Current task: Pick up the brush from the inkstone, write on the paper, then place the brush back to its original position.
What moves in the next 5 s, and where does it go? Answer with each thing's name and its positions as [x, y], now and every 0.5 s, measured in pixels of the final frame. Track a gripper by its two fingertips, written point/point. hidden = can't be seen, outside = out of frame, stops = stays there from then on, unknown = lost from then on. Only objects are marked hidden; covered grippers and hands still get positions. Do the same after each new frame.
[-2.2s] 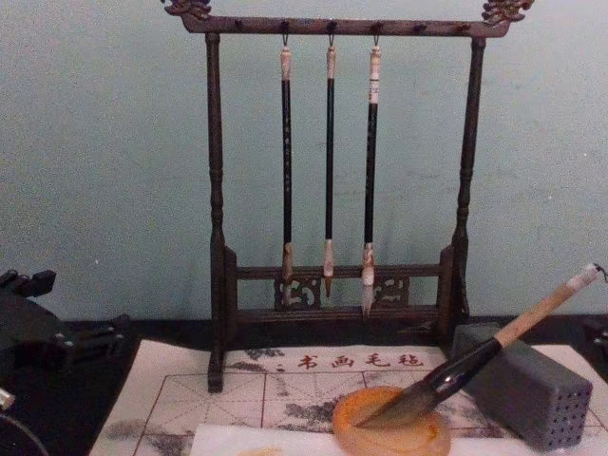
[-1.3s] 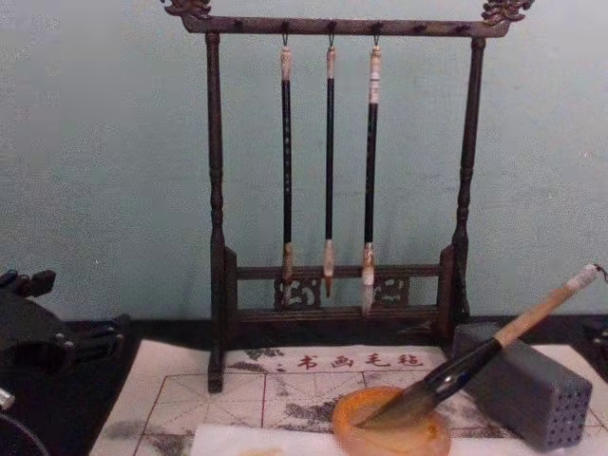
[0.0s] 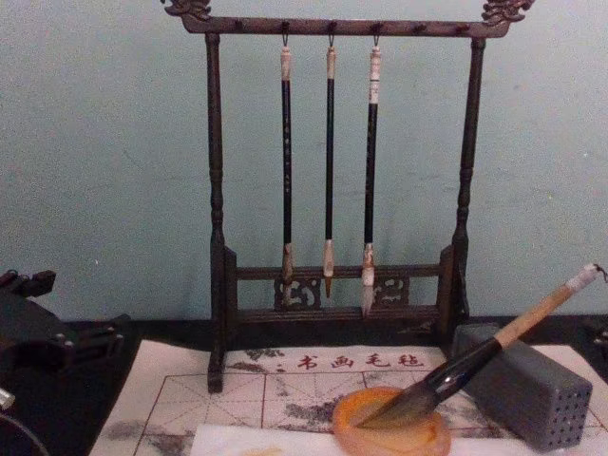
right gripper: [587, 332]/[606, 304] [587, 332]/[606, 304] [587, 332]/[606, 304] [569, 316]/[606, 312] [547, 296]/[606, 321] [525, 279]/[589, 332] [511, 275]/[580, 340] [507, 272]/[576, 344] [503, 273]/[572, 346] [500, 276]/[568, 348] [501, 276]/[534, 336]

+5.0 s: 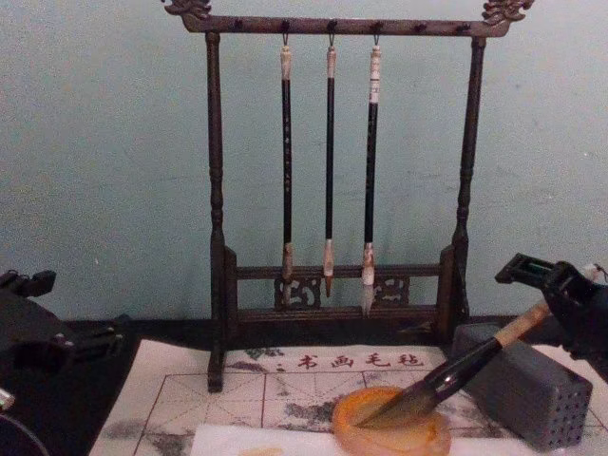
large calligraphy brush with wooden handle: [472, 359] [472, 359] [473, 359] [472, 347] [470, 313] [482, 275] [503, 265] [500, 272] [487, 288] [462, 306] [417, 314]
right gripper: [501, 276]/[534, 336] [508, 287]/[530, 320] [514, 294]/[529, 308] [515, 286]/[527, 289] [509, 248]/[524, 249] [515, 203]/[531, 201] [538, 177]/[552, 179] [533, 174]/[547, 176] [508, 190]/[523, 190] [481, 208]/[496, 204] [433, 214]/[448, 208]

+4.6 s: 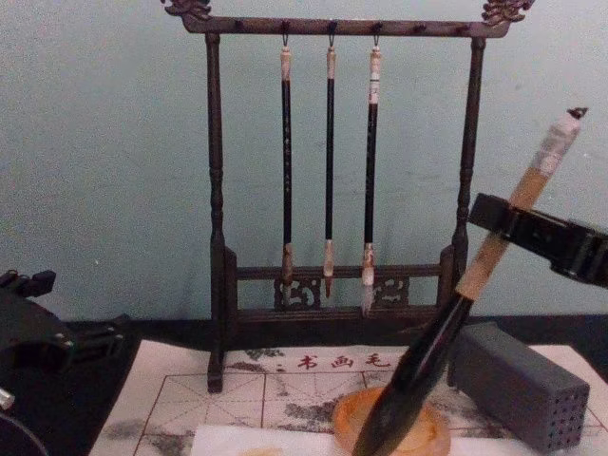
large calligraphy brush with wooden handle: [457, 309] [407, 316] [361, 331] [336, 357] [326, 371] [315, 380] [301, 388] [294, 396] [290, 408] [291, 422] [299, 437]
right gripper: [475, 211]/[490, 206] [422, 215]/[438, 208] [370, 229]/[387, 219] [339, 259]/[356, 242] [329, 277]/[345, 255] [318, 287]/[334, 264] [302, 296]/[319, 273] [294, 303]/[310, 282] [288, 315]/[305, 294] [288, 332]/[306, 308] [293, 353]/[310, 325]

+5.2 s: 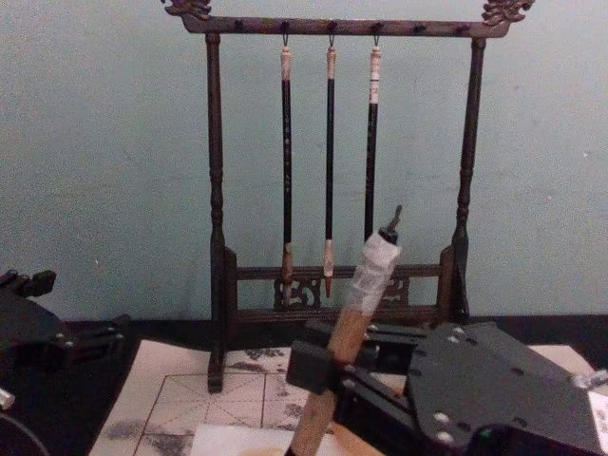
large calligraphy brush with wooden handle: [304, 444] [311, 397] [332, 290] [376, 227] [424, 242] [471, 273] [480, 297] [479, 319] [473, 334] [471, 340] [470, 344]
right gripper: [295, 364]/[313, 333] [307, 308]/[325, 284] [340, 196]/[359, 184] [394, 137]/[411, 136] [446, 160]/[462, 160] [497, 199]/[513, 198] [511, 228]/[526, 227] [517, 254]/[530, 254] [511, 268]/[524, 270] [507, 271]/[523, 280] [504, 271]/[524, 290]

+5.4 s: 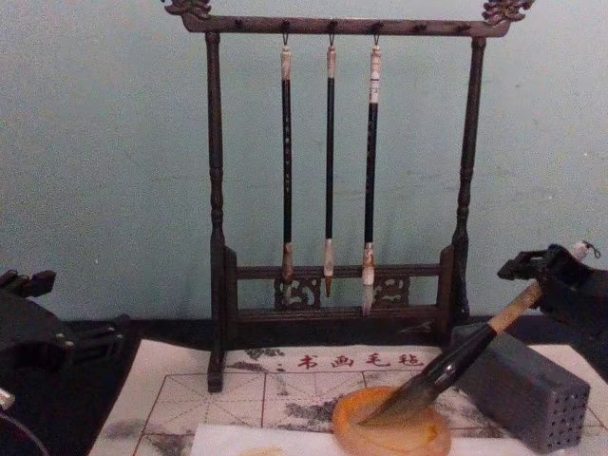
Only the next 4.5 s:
right gripper: [502, 271]/[525, 297] [499, 263]/[540, 307] [497, 255]/[555, 316] [510, 253]/[570, 319] [533, 255]/[586, 316] [514, 285]/[583, 312] [519, 360]/[591, 347] [518, 405]/[564, 351] stops

